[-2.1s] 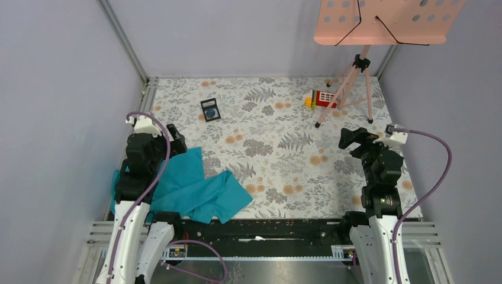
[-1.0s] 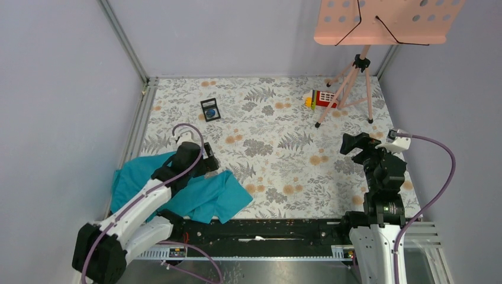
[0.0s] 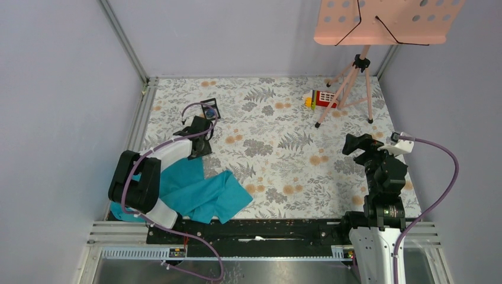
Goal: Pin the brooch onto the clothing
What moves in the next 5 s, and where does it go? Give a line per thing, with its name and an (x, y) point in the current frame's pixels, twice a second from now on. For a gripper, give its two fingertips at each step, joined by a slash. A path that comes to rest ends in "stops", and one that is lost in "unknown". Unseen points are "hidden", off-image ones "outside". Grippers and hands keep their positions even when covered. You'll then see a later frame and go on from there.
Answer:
teal T-shirt: (180, 188) (180, 188) (182, 187) (186, 182) (188, 184) (188, 184) (188, 184) (188, 184) (192, 176) (217, 139) (249, 139)
robot's left gripper: (194, 156)/(204, 152) (195, 156)/(201, 154) (197, 146)/(197, 146) (188, 128)/(188, 128) (176, 136)/(177, 136) (179, 138)/(179, 138) (179, 137)/(179, 137) (178, 137)/(178, 137) (173, 137)/(174, 137) (143, 101)/(144, 101) (168, 144)/(168, 143)
robot's right gripper: (348, 134)/(370, 142) (349, 134)/(370, 142) (339, 135)/(360, 140) (300, 143)/(315, 142) (249, 176)/(259, 172) (222, 167)/(230, 166) (220, 167)/(227, 166) (221, 172)/(228, 171) (225, 162)/(225, 162) (303, 98)/(303, 98) (331, 149)/(331, 149)

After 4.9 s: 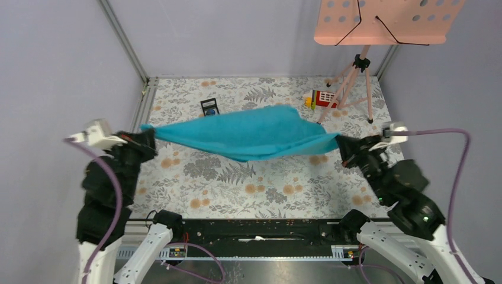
teal T-shirt: (248, 134) (256, 162) (260, 174) (260, 175) (260, 175) (260, 175) (260, 175) (257, 175) (246, 171) stops
robot's left gripper: (154, 128)/(154, 127) (166, 171)/(179, 163) (189, 158)/(208, 153) (222, 148)/(243, 147) (227, 139)/(248, 140) (222, 142)/(240, 142) (232, 150)/(233, 150) (231, 175)/(231, 175) (242, 189)/(242, 189) (231, 165)/(250, 168) (204, 152)/(215, 148)
robot's right gripper: (336, 134)/(336, 134) (317, 176)/(317, 176) (308, 194)/(314, 195) (310, 179)/(332, 185) (314, 164)/(329, 172) (312, 160)/(323, 166) (315, 160)/(315, 160) (297, 135)/(297, 135) (249, 122)/(249, 122) (254, 133)/(266, 130) (276, 159)/(285, 158)

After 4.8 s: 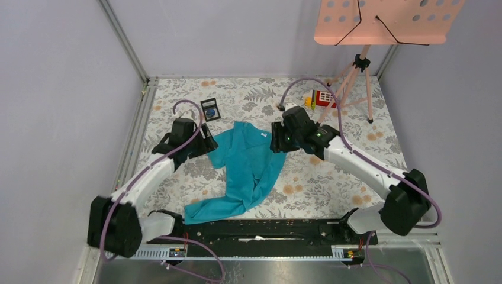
teal T-shirt: (245, 172) (245, 172) (245, 172) (239, 172) (235, 172) (235, 172) (235, 172) (235, 172) (235, 172) (233, 162) (246, 133)
robot's left gripper: (204, 150)/(217, 145) (204, 147)/(216, 142) (205, 146)/(213, 142) (198, 141)/(198, 141) (187, 139)/(187, 139) (187, 138)/(188, 138) (189, 139)/(189, 139) (187, 139)/(188, 139) (187, 139)/(187, 139) (180, 134)/(180, 134) (146, 108)/(147, 108)
robot's right gripper: (271, 147)/(281, 146) (281, 166)/(290, 165) (279, 167)/(288, 166) (266, 156)/(274, 156) (243, 151)/(251, 150) (239, 153)/(246, 151) (239, 151)/(246, 149) (237, 150)/(244, 148) (240, 148)/(242, 148) (271, 131)/(271, 131) (347, 110)/(347, 110)

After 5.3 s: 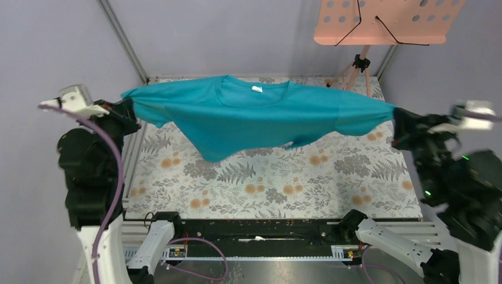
teal T-shirt: (256, 115) (262, 140) (263, 172) (264, 182) (264, 182) (264, 182) (263, 181) (261, 177) stops
robot's left gripper: (129, 97)/(130, 97) (113, 100)/(114, 100) (182, 127)/(184, 125) (184, 126)/(202, 117) (205, 146)/(223, 140) (219, 154)/(232, 148) (220, 147)/(229, 142) (219, 140)/(228, 135) (218, 138)/(226, 133) (217, 126)/(234, 122) (197, 141)/(218, 137)
robot's right gripper: (395, 106)/(395, 106) (443, 107)/(443, 107) (348, 105)/(348, 105) (324, 116)/(346, 119) (317, 144)/(337, 149) (295, 158)/(312, 162) (289, 149)/(306, 153) (286, 146)/(303, 150) (284, 141)/(301, 144) (290, 133)/(309, 135) (303, 164)/(322, 167)

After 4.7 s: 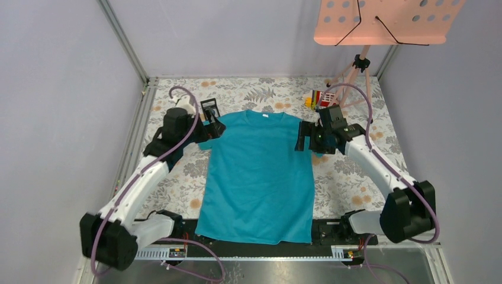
robot's left gripper: (205, 131)/(225, 126) (192, 153)/(213, 151) (192, 161)/(213, 157) (185, 146)/(206, 141) (180, 140)/(201, 134) (177, 140)/(198, 133) (177, 140)/(198, 134) (178, 140)/(199, 133) (179, 138)/(200, 131) (195, 111)/(215, 106) (203, 106)/(222, 101)
robot's right gripper: (296, 149)/(316, 151) (309, 182)/(327, 186) (310, 196)/(323, 200) (312, 204)/(320, 206) (309, 209)/(316, 211) (310, 211)/(313, 212) (315, 211)/(315, 211) (322, 212)/(322, 212) (305, 185)/(318, 189) (299, 172)/(312, 175) (298, 171)/(312, 172)

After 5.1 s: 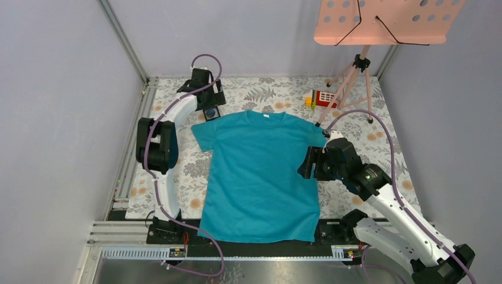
robot's left gripper: (204, 107)/(222, 102) (201, 114)/(215, 110) (202, 116)/(216, 112) (203, 113)/(215, 109) (204, 114)/(217, 111) (203, 115)/(215, 112) (204, 114)/(215, 112) (205, 115)/(214, 113) (202, 120)/(211, 118) (216, 123)/(225, 121) (237, 140)/(246, 140)
robot's right gripper: (298, 170)/(314, 171) (298, 170)/(313, 172) (294, 171)/(309, 174) (294, 171)/(309, 175) (294, 172)/(309, 175) (294, 172)/(309, 175) (294, 172)/(309, 176) (294, 173)/(309, 177) (294, 173)/(310, 177) (298, 177)/(314, 181) (292, 177)/(308, 180)

